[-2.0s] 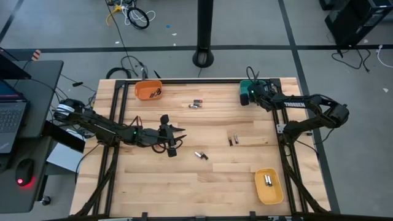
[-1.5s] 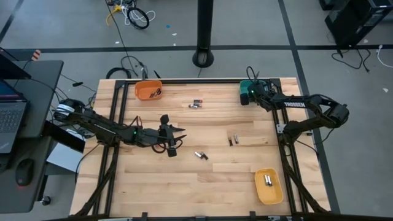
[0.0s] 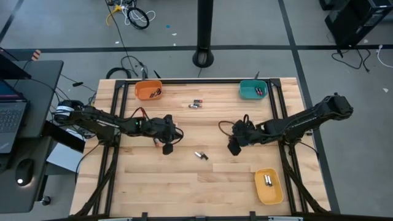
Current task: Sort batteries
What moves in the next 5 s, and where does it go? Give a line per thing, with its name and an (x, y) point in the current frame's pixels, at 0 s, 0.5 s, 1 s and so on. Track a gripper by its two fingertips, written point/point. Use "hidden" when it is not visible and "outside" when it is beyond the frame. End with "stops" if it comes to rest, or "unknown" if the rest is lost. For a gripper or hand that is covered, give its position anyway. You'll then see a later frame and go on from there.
silver battery: (193, 106) (193, 106) (193, 106) (193, 106) (193, 106) (193, 106) (193, 107) (197, 115) (200, 122) (202, 127) (203, 129)
robot's left gripper: (183, 137)/(183, 137) (182, 137)/(182, 138) (183, 132)/(183, 132) (187, 114)/(187, 115) (189, 105)/(190, 110) (190, 104)/(191, 110) (190, 109)/(190, 112) (190, 113)/(190, 115) (195, 122)/(194, 123) (201, 129)/(200, 130) (202, 131)/(202, 132)
robot's right gripper: (230, 138)/(230, 137) (236, 144)/(238, 142) (224, 135)/(228, 131) (215, 130)/(218, 126) (215, 131)/(218, 126) (215, 131)/(218, 126) (216, 131)/(218, 126) (216, 131)/(219, 127) (211, 136)/(213, 131) (209, 133)/(211, 125) (207, 133)/(208, 126)

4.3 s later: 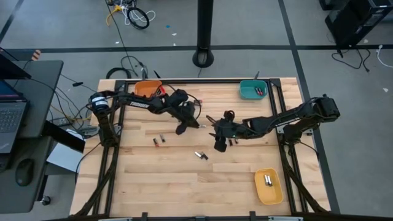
silver battery: (201, 126) (203, 129) (204, 131) (207, 136) (211, 143) hidden hidden hidden hidden hidden (265, 178)
robot's left gripper: (199, 127)/(199, 128) (202, 131)/(201, 132) (203, 131)/(202, 132) (204, 128)/(203, 131) (205, 126)/(202, 131) (204, 127)/(202, 132) (204, 127)/(202, 132) (204, 127)/(202, 132) (205, 124)/(202, 130) (192, 144)/(190, 148) (196, 152)/(193, 157)
robot's right gripper: (210, 134)/(212, 126) (207, 134)/(208, 125) (207, 133)/(207, 130) (208, 133)/(208, 130) (231, 165)/(231, 163) (265, 185)/(266, 183) (264, 186)/(265, 184) (264, 182)/(266, 179) (262, 185)/(265, 180) (247, 174)/(248, 172) (236, 166)/(237, 163)

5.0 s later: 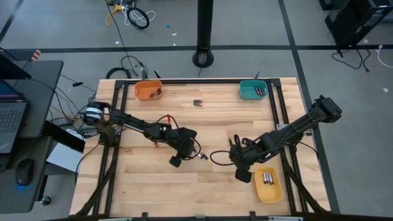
silver battery: (198, 155) (199, 155) (199, 156) (200, 156) (203, 157) (205, 155) (207, 153) (207, 153) hidden hidden hidden
robot's left gripper: (196, 152)/(193, 157) (197, 150)/(194, 157) (198, 154)/(196, 159) (197, 155)/(196, 157) (201, 155)/(201, 157) (206, 153)/(205, 155) (206, 152)/(205, 153) (207, 151)/(205, 154) stops
robot's right gripper: (236, 166)/(237, 163) (235, 166)/(236, 163) (235, 165)/(235, 163) (234, 166)/(234, 164) (217, 158)/(217, 155) (211, 157)/(211, 149) (209, 156)/(208, 150) (209, 154)/(209, 151) (237, 176)/(237, 173) (265, 189)/(266, 187) (266, 190)/(267, 188)

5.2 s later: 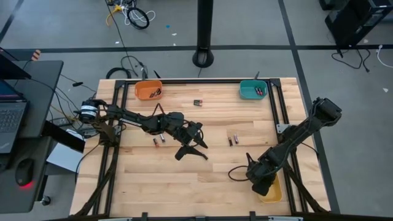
black and copper battery: (230, 141) (230, 141) (230, 141) hidden hidden hidden hidden hidden (196, 134) (191, 133) (190, 133)
robot's left gripper: (207, 148)/(203, 156) (205, 145)/(202, 151) (193, 139)/(193, 140) (188, 130)/(188, 130) (187, 126)/(187, 126) (187, 126)/(187, 126) (187, 126)/(187, 126) (188, 126)/(188, 127) (188, 132)/(187, 132) (190, 127)/(187, 135) (192, 132)/(189, 139)
robot's right gripper: (267, 188)/(268, 186) (265, 187)/(266, 184) (253, 174)/(253, 173) (228, 146)/(229, 145) (230, 142)/(234, 140) (231, 143)/(234, 141) (229, 144)/(232, 142) (227, 145)/(229, 143) (202, 139)/(203, 137) (190, 136)/(191, 134) (190, 135)/(191, 133)

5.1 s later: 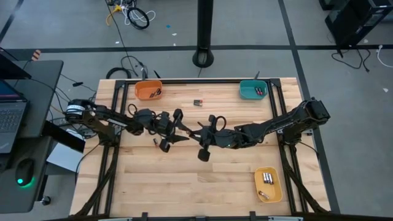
black and copper battery: (190, 133) (190, 133) (190, 129) (190, 123) hidden hidden hidden hidden hidden hidden (148, 90)
robot's left gripper: (192, 132)/(189, 139) (192, 135)/(191, 138) (192, 134)/(191, 136) (192, 122)/(191, 124) (166, 100)/(166, 102) (150, 89)/(151, 90) (153, 89)/(153, 91) (152, 89)/(153, 92) (153, 86)/(155, 89) (170, 90)/(170, 90) (165, 129)/(165, 129)
robot's right gripper: (190, 135)/(191, 133) (189, 135)/(190, 133) (189, 136)/(191, 129) (197, 128)/(201, 120) (212, 128)/(215, 121) (214, 130)/(217, 123) (213, 131)/(217, 124) (213, 133)/(216, 126) (213, 133)/(216, 126) (221, 132)/(224, 127) (221, 134)/(223, 130)

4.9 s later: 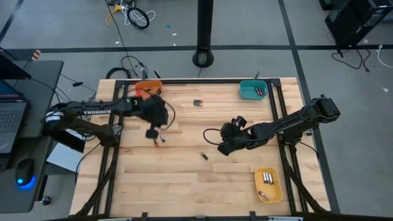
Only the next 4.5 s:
silver battery: (162, 138) hidden hidden hidden hidden (204, 142) (204, 143) (204, 143) hidden hidden
robot's left gripper: (167, 124)/(167, 124) (162, 135)/(160, 138) (163, 133)/(160, 138) (163, 135)/(161, 138) (178, 141)/(178, 142) (203, 143)/(203, 144) (205, 142)/(205, 144) (205, 142)/(205, 144) (207, 134)/(205, 140) (203, 122)/(203, 128)
robot's right gripper: (221, 134)/(223, 130) (221, 134)/(223, 130) (221, 134)/(223, 130) (221, 134)/(223, 131) (222, 141)/(222, 140) (208, 152)/(209, 149) (206, 146)/(209, 138) (203, 143)/(204, 141) (205, 143)/(205, 140) (232, 173)/(233, 171)

